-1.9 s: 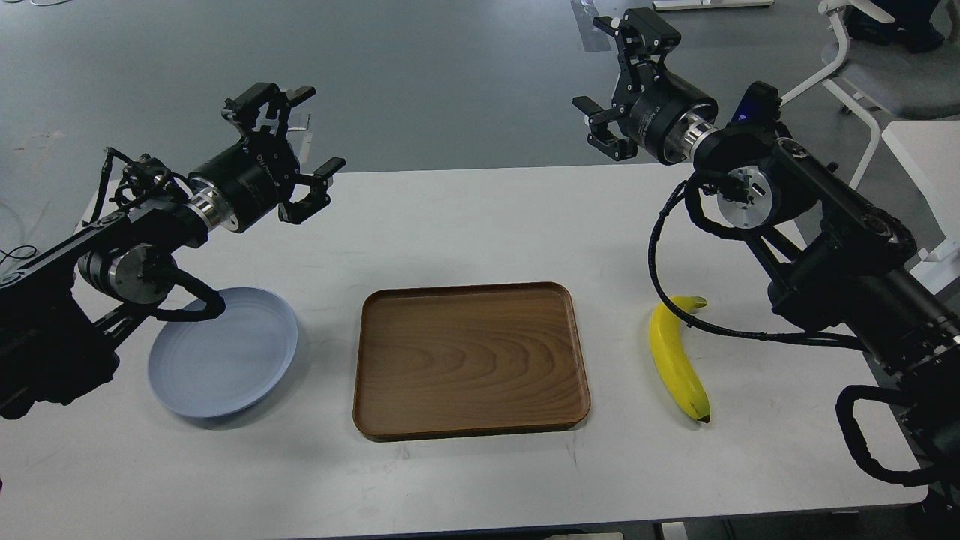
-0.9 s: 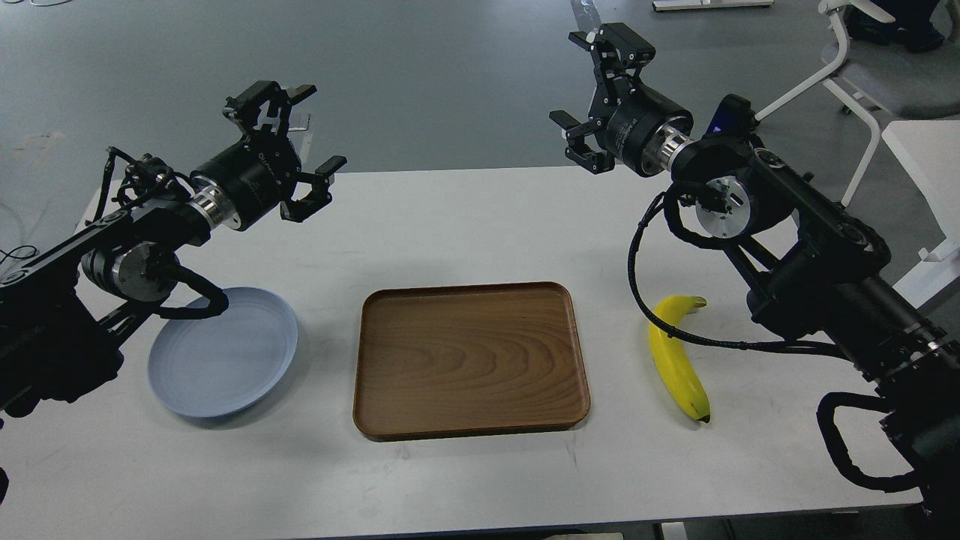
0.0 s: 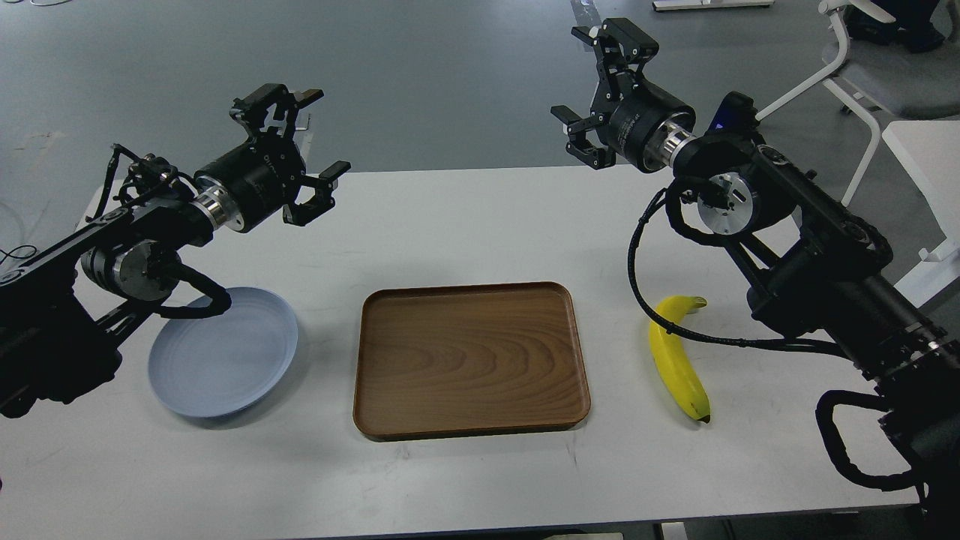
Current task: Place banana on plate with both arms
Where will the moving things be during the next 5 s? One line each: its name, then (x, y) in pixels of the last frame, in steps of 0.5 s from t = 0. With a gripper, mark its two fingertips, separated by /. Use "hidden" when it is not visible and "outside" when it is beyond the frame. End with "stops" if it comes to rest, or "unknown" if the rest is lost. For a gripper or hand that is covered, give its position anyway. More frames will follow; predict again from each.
robot's left gripper: (314, 95)/(342, 160) (291, 92)/(318, 157) (285, 89)/(313, 154) (293, 109)/(263, 136) (257, 219)/(211, 209) (253, 287)/(207, 273) (233, 312)/(185, 303) (204, 328)/(153, 325) (194, 340)/(156, 338) (177, 345)/(177, 345) (181, 335)/(181, 335)
robot's right gripper: (578, 35)/(556, 107) (588, 10)/(558, 83) (570, 58)/(550, 129) (605, 54)/(584, 125) (599, 68)/(579, 138) (600, 84)/(582, 152) (619, 91)/(601, 158) (623, 92)/(604, 159) (622, 96)/(603, 162) stops

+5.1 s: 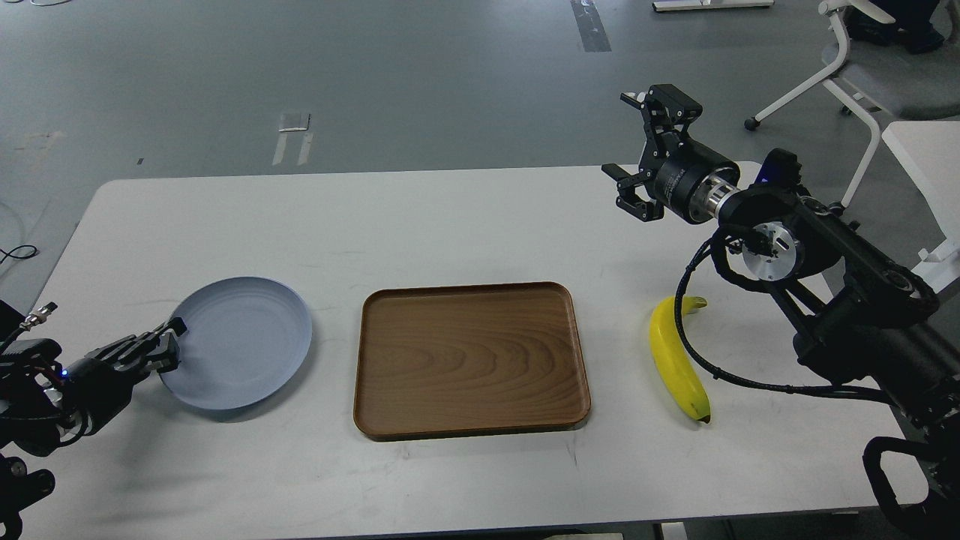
light blue plate: (235, 343) (333, 294) (461, 310) (480, 333) (485, 348) (485, 359) stops
yellow banana: (677, 359) (677, 359) (677, 359) (677, 359) (677, 359) (677, 359) (677, 359) (677, 359) (676, 358) (664, 336) (518, 300)
robot's left gripper: (183, 328)/(183, 328) (276, 262)/(276, 262) (415, 264)/(415, 264) (439, 295)/(439, 295) (445, 306)/(442, 305) (455, 306)/(417, 297) (383, 109)/(368, 152) (352, 46)/(365, 114) (330, 62)/(344, 128) (329, 91)/(341, 155) (327, 98)/(339, 161)
robot's right gripper: (628, 99)/(607, 164) (636, 93)/(614, 159) (640, 93)/(618, 159) (647, 96)/(623, 161) (647, 95)/(623, 160) (647, 96)/(623, 161) (657, 147)/(681, 192) (667, 270)/(718, 276) (662, 337)/(664, 337) (650, 318)/(650, 318) (491, 295)/(491, 295)

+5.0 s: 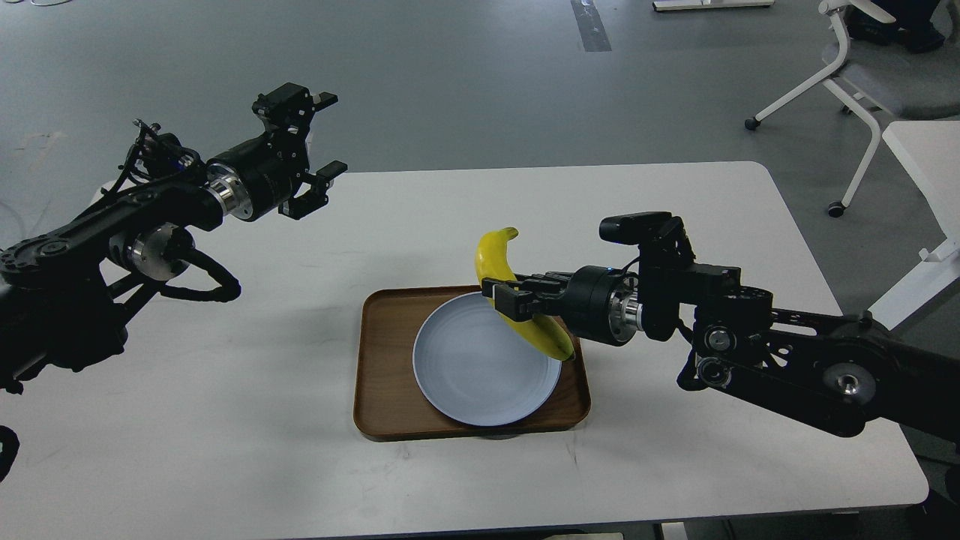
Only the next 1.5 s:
yellow banana: (518, 299) (520, 339) (491, 350) (480, 357)
robot's left gripper: (327, 98)/(339, 160) (322, 108)/(333, 169) (315, 114)/(327, 175) (318, 117)/(329, 178)
robot's right gripper: (494, 291)/(494, 291) (498, 344)/(498, 344) (453, 346)/(502, 333) (475, 255)/(525, 258)

